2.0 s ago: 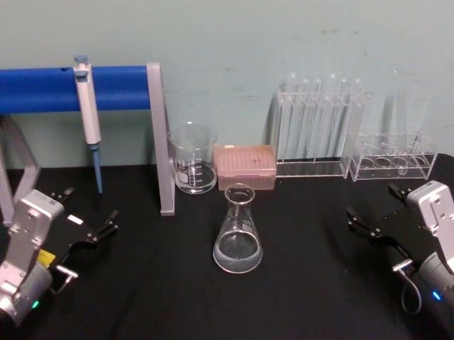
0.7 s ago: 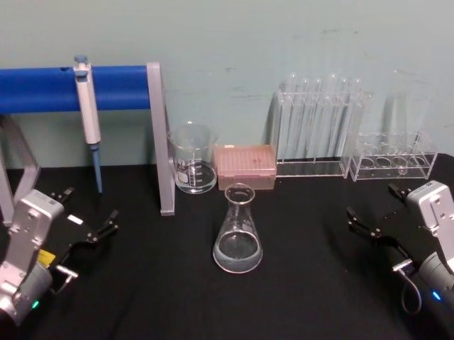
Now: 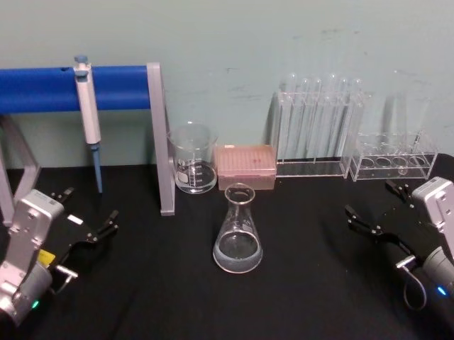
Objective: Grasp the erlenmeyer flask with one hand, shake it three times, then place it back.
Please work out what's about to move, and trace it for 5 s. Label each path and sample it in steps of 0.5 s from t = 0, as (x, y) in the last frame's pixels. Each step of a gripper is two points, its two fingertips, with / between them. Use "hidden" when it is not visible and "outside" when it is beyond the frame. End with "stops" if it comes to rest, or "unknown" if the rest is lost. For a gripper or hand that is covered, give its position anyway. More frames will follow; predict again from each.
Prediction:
robot's right gripper: (350, 207)/(388, 183) (341, 210)/(377, 185) (318, 216)/(350, 189) (294, 219)/(323, 190) (278, 220)/(304, 189) (263, 222)/(286, 190) (247, 223)/(270, 190) (231, 222)/(254, 189) (223, 219)/(246, 187) stops

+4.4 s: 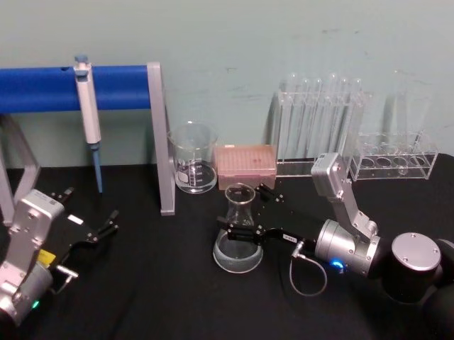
glass erlenmeyer flask: (238, 232) (238, 232) (238, 232) (238, 232) (239, 231) (240, 229) (239, 212) (247, 197) (249, 192) (241, 197) (224, 211)
robot's right gripper: (219, 220)/(243, 188) (220, 219)/(243, 188) (220, 218)/(243, 189) (224, 212)/(237, 194) (226, 210)/(236, 196) (226, 207)/(237, 193) (228, 185)/(241, 171) (239, 164)/(253, 151) (238, 167)/(253, 154) (233, 169)/(247, 155) (208, 190)/(220, 173)

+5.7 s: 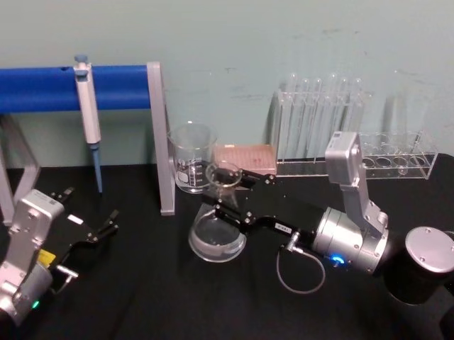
glass erlenmeyer flask: (219, 215) (249, 193) (294, 176) (321, 169) (305, 174) (271, 188) (236, 207) (234, 205) (254, 190) (275, 182) (297, 176)
robot's right gripper: (206, 191)/(218, 174) (238, 166)/(252, 152) (286, 147)/(303, 136) (319, 140)/(338, 131) (305, 146)/(323, 136) (251, 164)/(267, 150) (216, 186)/(230, 169) (207, 191)/(219, 173) (236, 168)/(251, 153) (297, 144)/(314, 134) (329, 139)/(347, 131)

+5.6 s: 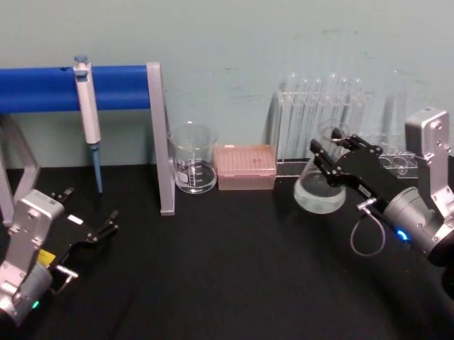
glass erlenmeyer flask: (323, 169) (284, 183) (254, 198) (244, 204) (244, 204) (243, 207) (240, 216) (236, 223) (231, 228) (227, 234) (225, 236)
robot's right gripper: (315, 143)/(333, 133) (273, 155)/(289, 143) (237, 175)/(251, 161) (231, 180)/(245, 165) (232, 178)/(246, 163) (230, 183)/(243, 169) (226, 193)/(238, 178) (221, 200)/(233, 186) (214, 207)/(226, 192) (211, 212)/(222, 198) (211, 215)/(222, 200)

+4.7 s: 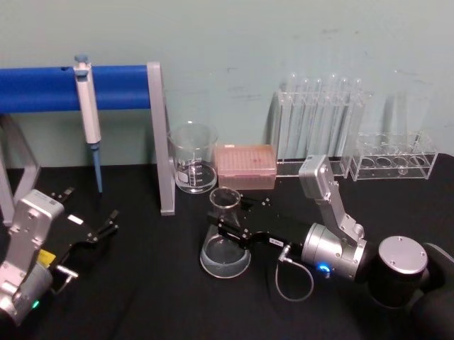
robot's right gripper: (211, 214)/(222, 199) (210, 215)/(221, 201) (210, 215)/(221, 201) (209, 219)/(223, 200) (205, 225)/(228, 194) (205, 225)/(228, 194) (215, 227)/(238, 196) (251, 234)/(274, 204) (285, 200)/(316, 177) (283, 198)/(315, 178) (279, 202)/(311, 183)

